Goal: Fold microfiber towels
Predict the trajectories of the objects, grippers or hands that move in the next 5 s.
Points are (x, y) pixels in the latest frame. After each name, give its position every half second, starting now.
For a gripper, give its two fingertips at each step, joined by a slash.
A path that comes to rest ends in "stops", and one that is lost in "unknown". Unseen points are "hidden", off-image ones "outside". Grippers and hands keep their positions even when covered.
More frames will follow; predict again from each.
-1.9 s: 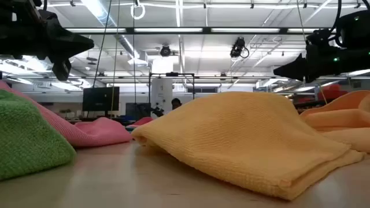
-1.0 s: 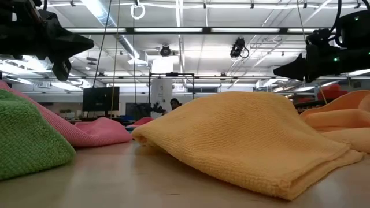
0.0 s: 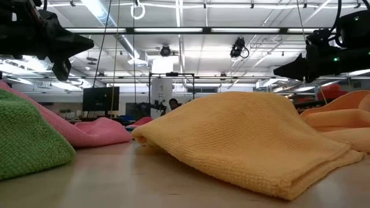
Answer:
robot's left gripper: (94, 46)/(93, 43) (93, 33)/(92, 32) (78, 13)/(77, 12) (99, 51)/(99, 50) (104, 77)/(104, 73) (90, 104)/(91, 97) (111, 102)/(113, 102) (102, 118)/(103, 122) (110, 118)/(111, 122) (104, 130)/(104, 134) (96, 135)/(96, 136)
robot's right gripper: (274, 73)/(275, 74) (274, 73)/(275, 74) (274, 72)/(274, 74) (273, 56)/(273, 60) (277, 34)/(275, 38) (274, 47)/(271, 52) (275, 54)/(271, 58) (274, 53)/(271, 57) (274, 53)/(271, 57) (274, 55)/(271, 59) (275, 57)/(271, 61)

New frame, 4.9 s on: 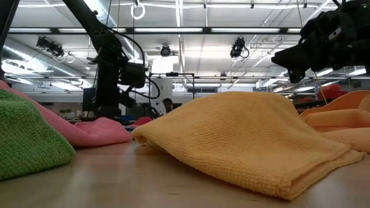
pink microfiber towel with white tag: (134, 125) (127, 125) (127, 125) (126, 125) (126, 125) (126, 124) (127, 124) (125, 111) (138, 90) (157, 72) (160, 66)
robot's left gripper: (99, 134)/(100, 136) (86, 131)/(86, 131) (92, 113)/(92, 114) (87, 121)/(77, 124) (91, 128)/(78, 133) (94, 130)/(85, 135) (93, 131)/(93, 131) (105, 91)/(105, 92) (134, 36)/(134, 36) outside outside
robot's right gripper: (274, 57)/(271, 61) (275, 58)/(272, 62) (275, 62)/(272, 66) (277, 59)/(274, 63) (277, 59)/(274, 63) (277, 59)/(274, 63) (277, 59)/(274, 63) (278, 61)/(274, 65) (282, 49)/(278, 54) (267, 38)/(263, 43) (230, 30)/(227, 34)

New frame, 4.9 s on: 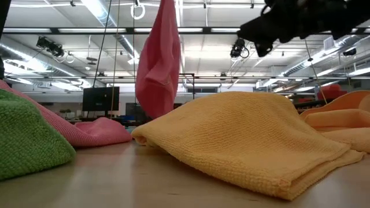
pink microfiber towel with white tag: (158, 66) (165, 65) (172, 63) (175, 63) (179, 55) (198, 55) (220, 58) (232, 64) (204, 80) (206, 88) (208, 90)
robot's left gripper: outside outside outside outside outside outside outside outside outside (121, 25)/(121, 25) (125, 28)/(124, 27)
robot's right gripper: (238, 30)/(235, 34) (209, 31)/(207, 36) (195, 52)/(197, 55) (193, 66)/(194, 66) (216, 22)/(216, 22) outside outside outside (264, 15)/(263, 16) (260, 39)/(259, 39) (263, 41)/(262, 41)

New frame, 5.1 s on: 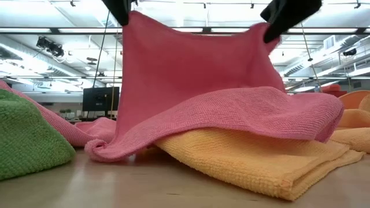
pink microfiber towel with white tag: (208, 91) (211, 99) (216, 106) (228, 109) (231, 112) (231, 112) (231, 112) (231, 112) (230, 112) (227, 111) (223, 113)
robot's left gripper: (127, 25)/(125, 24) (109, 50)/(109, 49) (110, 69)/(109, 68) (98, 115)/(96, 115) (87, 149)/(79, 151) (99, 143)/(70, 153) (103, 140)/(82, 148) (100, 161)/(75, 175) (87, 158)/(84, 159) (90, 108)/(88, 109) (83, 110)/(80, 111)
robot's right gripper: (269, 43)/(268, 44) (286, 55)/(284, 56) (305, 78)/(303, 78) (320, 74)/(317, 75) (325, 71)/(322, 72) (321, 73)/(318, 74) (319, 73)/(317, 74) (318, 71)/(315, 72) (325, 70)/(319, 71) (360, 70)/(327, 80) (368, 80)/(333, 82)

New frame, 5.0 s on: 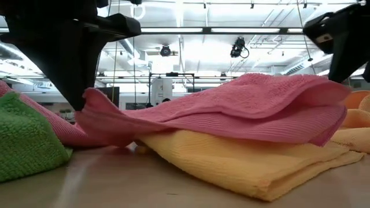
pink microfiber towel with white tag: (223, 113) (223, 113) (223, 113) (231, 101) (243, 113) (242, 115) (240, 117) stops
green microfiber towel: (25, 139) (25, 139) (25, 139) (25, 139) (25, 139) (31, 141) (36, 143) (13, 138) (18, 148) stops
robot's left gripper: (83, 110)/(80, 111) (88, 109)/(83, 111) (89, 109)/(84, 110) (90, 109)/(88, 110) (89, 110)/(88, 110) (97, 128)/(62, 141) (113, 147)/(89, 163) (44, 153)/(1, 170) (93, 117)/(57, 133) (123, 134)/(86, 154) (116, 144)/(80, 164)
robot's right gripper: (368, 80)/(333, 82) (361, 109)/(325, 98) (322, 85)/(320, 84) (338, 32)/(337, 32) outside outside outside outside outside outside outside

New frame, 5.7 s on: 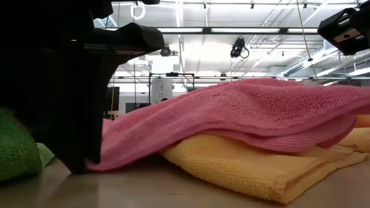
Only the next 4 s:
pink microfiber towel with white tag: (238, 119) (237, 119) (235, 120) (234, 120) (234, 121) (233, 122) (232, 122) (230, 109) (227, 95)
robot's left gripper: (100, 166)/(93, 170) (107, 131)/(105, 132) (108, 117)/(105, 119) (90, 129)/(84, 132) (83, 142)/(71, 148) (90, 152)/(65, 165) (87, 159)/(82, 162) (106, 114)/(105, 115) (119, 46)/(118, 46)
robot's right gripper: outside outside outside outside outside outside/(369, 76) outside/(368, 75) outside/(368, 72) (362, 33)/(329, 42)

